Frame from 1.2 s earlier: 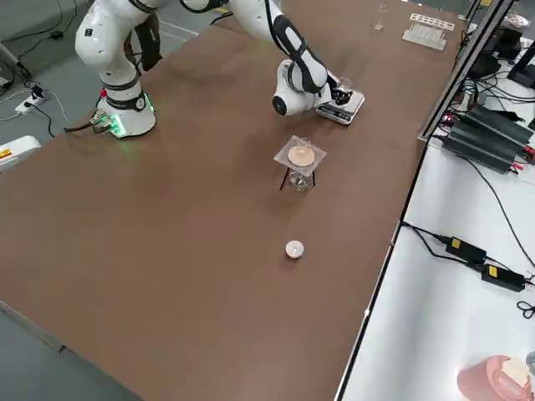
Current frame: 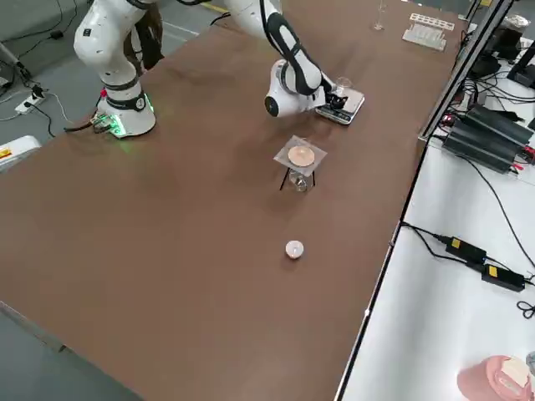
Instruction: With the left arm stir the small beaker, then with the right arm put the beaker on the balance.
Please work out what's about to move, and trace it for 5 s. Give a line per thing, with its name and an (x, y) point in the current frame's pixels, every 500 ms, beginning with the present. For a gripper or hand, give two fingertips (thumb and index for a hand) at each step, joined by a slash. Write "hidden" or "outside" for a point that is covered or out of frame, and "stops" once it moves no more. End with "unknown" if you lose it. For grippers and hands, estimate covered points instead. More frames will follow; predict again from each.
human hand on the left: outside (84, 13)/(80, 22) outside outside outside outside outside outside (145, 24)/(144, 30) stops
human hand on the right: outside outside (165, 7)/(167, 13) (171, 8)/(174, 14) (182, 10)/(184, 16) (192, 12)/(195, 18) stops
robot's right gripper: (345, 98)/(331, 84) (343, 92)/(329, 78) (344, 85)/(330, 69) (346, 83)/(334, 66) (346, 79)/(339, 59) (343, 77)/(345, 55) (337, 60)/(347, 41) (334, 47)/(344, 30) (323, 49)/(338, 33) (292, 40)/(311, 23) (270, 36)/(293, 21)

